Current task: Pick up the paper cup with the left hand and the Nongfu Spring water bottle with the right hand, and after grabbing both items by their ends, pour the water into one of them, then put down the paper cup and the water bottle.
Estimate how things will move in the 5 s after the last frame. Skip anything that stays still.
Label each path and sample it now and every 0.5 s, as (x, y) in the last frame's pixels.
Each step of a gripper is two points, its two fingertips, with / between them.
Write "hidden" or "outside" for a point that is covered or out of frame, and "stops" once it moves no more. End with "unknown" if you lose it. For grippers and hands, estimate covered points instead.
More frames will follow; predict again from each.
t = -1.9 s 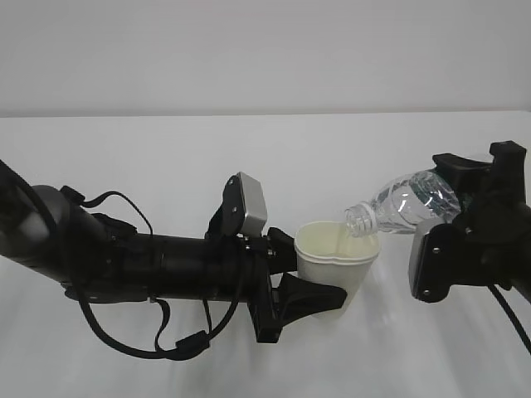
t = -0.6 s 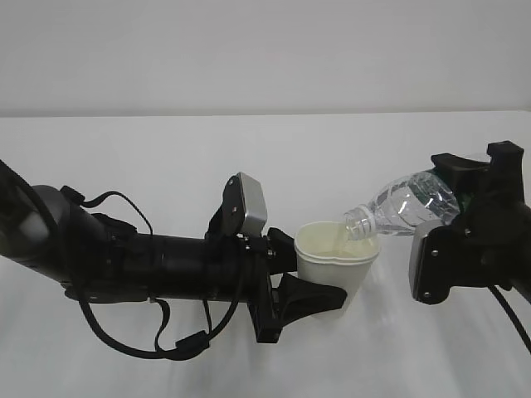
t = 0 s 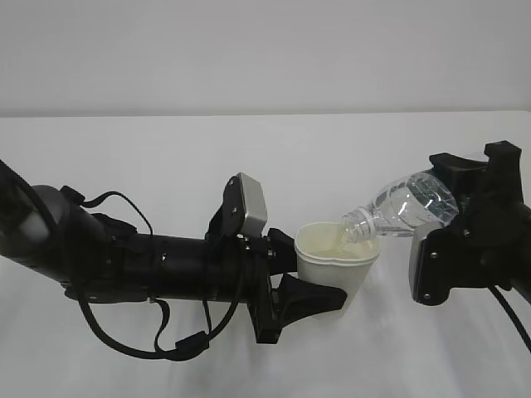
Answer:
clear water bottle with green label: (430, 197) (430, 197) (430, 197) (430, 197) (430, 197) (430, 197) (430, 197) (431, 196) (433, 190) (441, 178) (454, 166)
robot's right gripper: (434, 191)/(438, 161) (434, 190)/(438, 160) (434, 190)/(438, 160) (434, 190)/(438, 160) (434, 190)/(438, 160) (434, 190)/(438, 160) (434, 190)/(438, 160) (433, 190)/(439, 160) (429, 190)/(443, 160) (424, 188)/(450, 162) (424, 182)/(457, 168)

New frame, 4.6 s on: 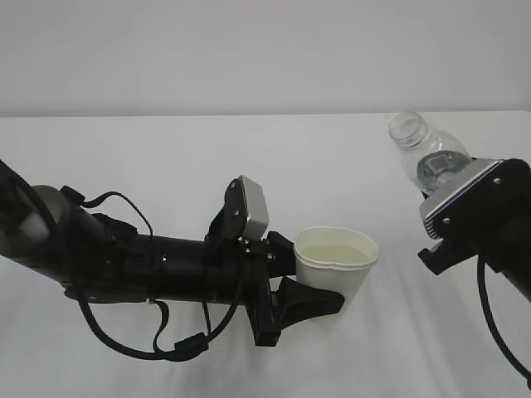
white paper cup: (334, 274) (333, 267) (332, 259) (332, 256) (321, 245) (321, 247) stops
clear water bottle with green label: (445, 173) (458, 163) (449, 157) (427, 156) (449, 164) (433, 166) (417, 169) (409, 170) stops
robot's left gripper: (329, 270)/(341, 299) (328, 266)/(340, 293) (328, 255)/(342, 281) (328, 252)/(342, 278) (318, 242)/(333, 266) (319, 243)/(333, 267) (318, 245)/(332, 270) stops
robot's right gripper: (425, 186)/(454, 163) (424, 181)/(457, 169) (410, 180)/(441, 174) (393, 181)/(422, 177) (417, 186)/(444, 186) (400, 185)/(426, 184) (390, 185)/(416, 184) (385, 185)/(411, 184) (384, 187)/(410, 185) (380, 187)/(415, 185) (378, 188)/(417, 185)

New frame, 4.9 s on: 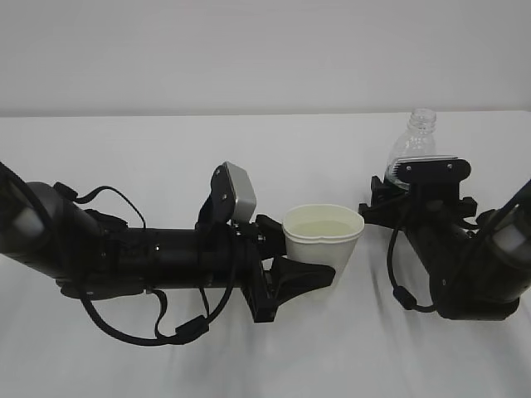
white paper cup: (321, 250) (321, 251) (322, 251) (322, 251) (322, 251) (321, 250) (314, 243) (285, 216) (239, 185) (190, 165) (154, 152)
robot's left gripper: (318, 247)/(331, 272) (318, 247)/(331, 272) (318, 247)/(331, 272) (318, 247)/(331, 272) (318, 247)/(331, 272) (318, 247)/(331, 272) (314, 242)/(329, 266) (278, 209)/(293, 228) (239, 187)/(254, 202) (188, 166)/(204, 178) (152, 153)/(169, 162)
robot's right gripper: (378, 187)/(417, 185) (377, 198)/(417, 194) (380, 200)/(420, 196) (380, 201)/(425, 198) (380, 200)/(425, 196) (391, 192)/(440, 188) (396, 204)/(445, 198) (414, 210)/(465, 205) stops

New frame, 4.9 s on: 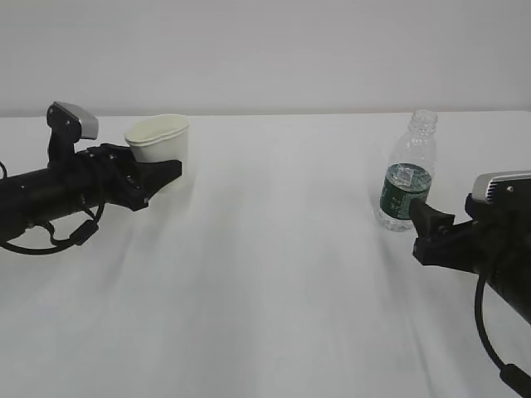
white paper cup: (160, 150) (136, 157) (116, 163) (115, 168) (118, 173) (120, 175) (123, 177) (125, 179) (130, 180) (134, 181) (135, 182)
robot's left gripper: (159, 155)/(176, 165) (128, 160)/(149, 168) (115, 166)/(137, 173) (113, 180)/(134, 186) (115, 177)/(137, 183) (117, 180)/(138, 185) (119, 180)/(140, 186) (119, 186)/(150, 195) (123, 187)/(154, 198) (124, 192)/(154, 203) (120, 195)/(151, 207)

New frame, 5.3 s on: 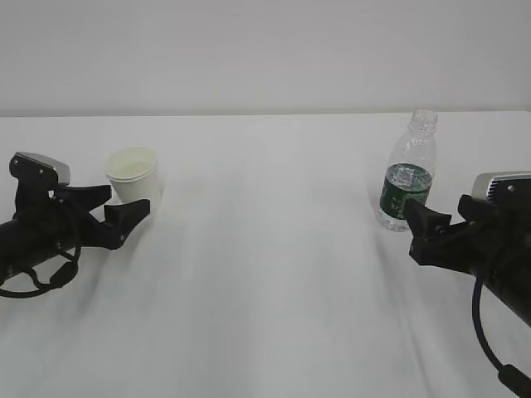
robot's left gripper: (112, 193)/(144, 205) (78, 167)/(117, 176) (53, 143)/(94, 149) (10, 99)/(53, 102) outside outside stops
robot's right gripper: (409, 209)/(456, 206) (404, 204)/(451, 200) (427, 167)/(477, 166) (461, 155)/(515, 154) (501, 132)/outside outside outside outside stops

